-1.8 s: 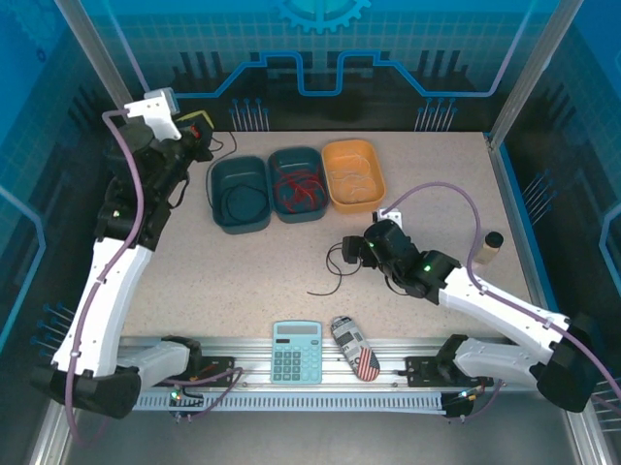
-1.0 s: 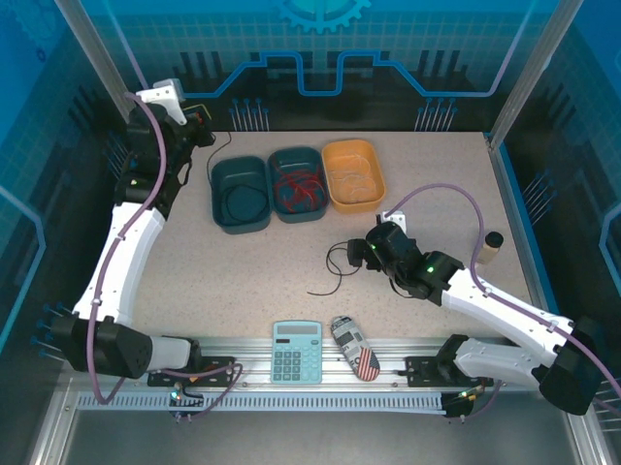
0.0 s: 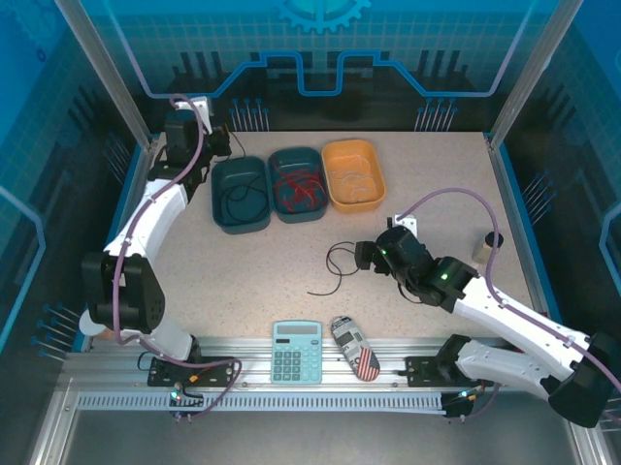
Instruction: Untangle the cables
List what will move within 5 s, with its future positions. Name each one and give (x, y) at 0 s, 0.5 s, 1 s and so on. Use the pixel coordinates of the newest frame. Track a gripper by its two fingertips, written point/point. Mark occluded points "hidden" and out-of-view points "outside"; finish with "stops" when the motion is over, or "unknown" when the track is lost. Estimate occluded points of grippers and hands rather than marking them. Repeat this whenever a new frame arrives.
black cable: (239, 182) (244, 193) stops
robot's left gripper: (222, 129)/(222, 129) (231, 157)/(231, 157) (242, 166)/(242, 166) (242, 166)/(244, 166) (235, 175)/(244, 173) (223, 166)/(241, 161) (212, 174)/(243, 162) (265, 217)/(299, 217) (310, 244)/(340, 250) (327, 254)/(350, 259) (324, 260)/(345, 264)
robot's right gripper: (365, 247)/(402, 249) (365, 252)/(402, 253) (365, 252)/(402, 253) (365, 253)/(402, 254) (361, 250)/(398, 251) (360, 250)/(397, 252) (365, 250)/(402, 253) (380, 252)/(416, 260) (399, 257)/(435, 269) (412, 264)/(445, 280) (410, 265)/(443, 282)

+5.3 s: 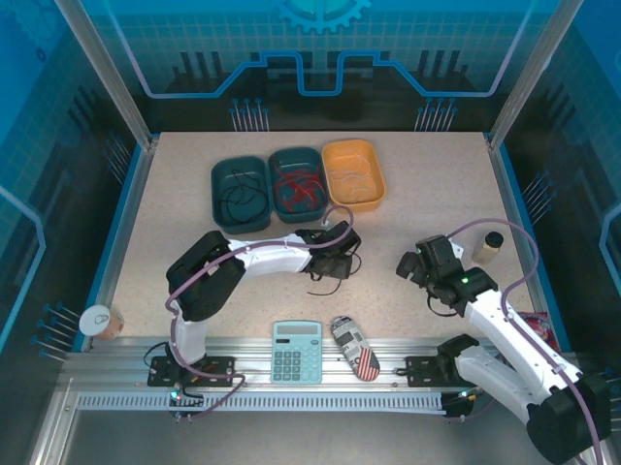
black cable: (338, 265) (337, 262) (337, 258) (337, 245) (339, 233) (302, 216) (255, 198) (237, 180) (234, 182) (233, 185) (234, 192)
robot's left gripper: (322, 264)/(342, 268) (330, 266)/(336, 268) (327, 259)/(327, 259) (323, 245)/(323, 245) (324, 236)/(324, 236) (316, 232)/(316, 232) (256, 194)/(256, 194) (228, 175)/(228, 175) (227, 176)/(227, 176) (225, 175)/(225, 175) (232, 184)/(232, 184)
robot's right gripper: (408, 265)/(441, 282) (404, 264)/(436, 280) (391, 260)/(421, 275) (369, 253)/(394, 263) (343, 256)/(365, 258) (336, 235)/(356, 237) (345, 238)/(367, 241) (357, 242)/(389, 246) (369, 246)/(403, 251) (372, 248)/(405, 254) (376, 249)/(410, 255)

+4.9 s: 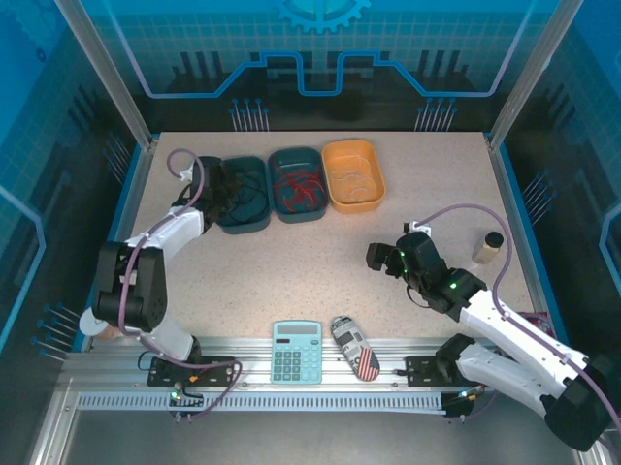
robot's left gripper: (230, 181)/(230, 181) (236, 190)/(237, 187) (232, 183)/(242, 171) (229, 189)/(249, 171) (204, 178)/(232, 159) (186, 222)/(217, 206) (183, 248)/(215, 236) (181, 241)/(215, 234) (191, 229)/(224, 225) (200, 211)/(231, 210) (203, 215)/(233, 215)
robot's right gripper: (376, 249)/(409, 255) (379, 250)/(413, 256) (382, 250)/(415, 257) (382, 251)/(416, 258) (382, 252)/(416, 259) (395, 246)/(430, 255) (410, 236)/(448, 240) (423, 228)/(461, 229) (421, 220)/(457, 221) (408, 221)/(441, 218) (397, 222)/(428, 217)

